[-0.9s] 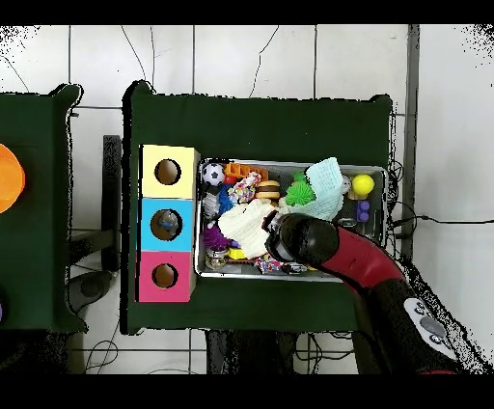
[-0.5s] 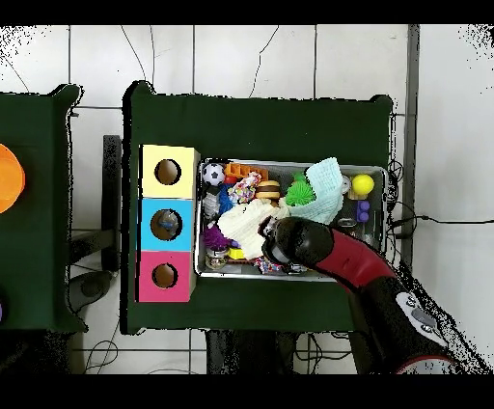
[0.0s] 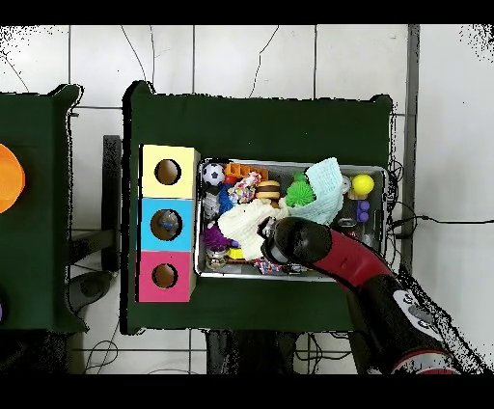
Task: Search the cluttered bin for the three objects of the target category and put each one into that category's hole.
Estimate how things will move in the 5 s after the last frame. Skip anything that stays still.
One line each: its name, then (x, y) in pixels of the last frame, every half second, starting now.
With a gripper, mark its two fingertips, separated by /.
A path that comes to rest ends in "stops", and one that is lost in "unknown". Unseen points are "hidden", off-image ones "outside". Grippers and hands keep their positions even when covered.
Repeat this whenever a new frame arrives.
gripper: (267, 229)/(278, 237) (272, 233)/(272, 233) (273, 232)/(273, 232) (273, 232)/(273, 232) (273, 232)/(273, 232) (266, 227)/(278, 235) (266, 227)/(277, 235) (268, 227)/(280, 235) (283, 229)/(295, 237) (285, 231)/(297, 240) (280, 236)/(291, 245)

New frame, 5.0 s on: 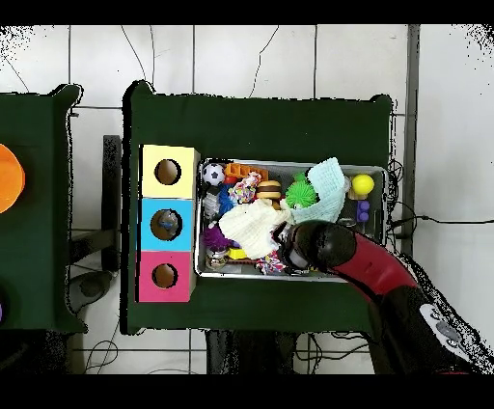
gripper: (280, 236)/(291, 245) (276, 243)/(288, 252) (277, 246)/(288, 255) (278, 243)/(289, 251) (285, 245)/(286, 245) (285, 246)/(285, 246) (285, 245)/(285, 245) (286, 244)/(286, 244) (287, 249)/(287, 249) (286, 258)/(286, 258) (282, 255)/(293, 263)

